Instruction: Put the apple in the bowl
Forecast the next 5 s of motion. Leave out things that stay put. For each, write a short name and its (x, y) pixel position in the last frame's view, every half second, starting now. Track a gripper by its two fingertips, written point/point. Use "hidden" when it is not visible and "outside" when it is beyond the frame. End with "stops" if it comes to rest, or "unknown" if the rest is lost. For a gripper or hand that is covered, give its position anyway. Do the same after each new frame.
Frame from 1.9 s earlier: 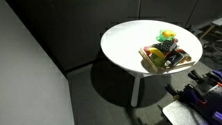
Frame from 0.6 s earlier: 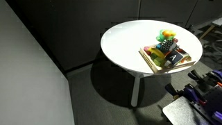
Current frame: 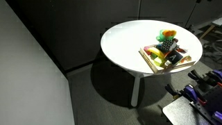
gripper: (209, 2)/(198, 4) (206, 2)/(195, 5) (206, 2)/(195, 5) (205, 9)/(195, 12) (202, 17)/(192, 20) (199, 25)/(189, 28) (195, 30)/(186, 33) (194, 30)/(186, 33) (194, 30)/(186, 33) (189, 34)/(181, 37) (184, 35)/(177, 39)

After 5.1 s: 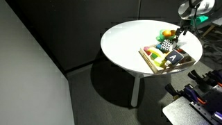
small dark red apple: (175, 41) (175, 41) (175, 41) (175, 41) (176, 41) (177, 40) (178, 40) (179, 35) (179, 31) (177, 28) (175, 25)
gripper: (184, 35)/(177, 39) (181, 36)/(175, 39) (179, 37)/(174, 41) (178, 38)/(173, 42) (176, 40)/(174, 42) (178, 40)/(175, 43) (180, 39)/(177, 41) (181, 34)/(178, 36) (181, 30)/(177, 32) (178, 26)/(175, 29) (177, 24)/(173, 27)

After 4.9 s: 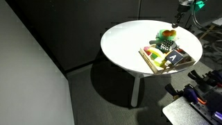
small dark red apple: (175, 25) (173, 27) (170, 28) (167, 29) stops
gripper: (177, 24)/(174, 27) (175, 26)/(172, 29) (174, 26)/(170, 29) (175, 25)/(170, 29) (176, 27)/(171, 30) (178, 30)/(172, 33) (183, 33)/(176, 35) (189, 32)/(181, 35) (193, 33)/(184, 35) (195, 34)/(186, 36) (196, 33)/(186, 36)

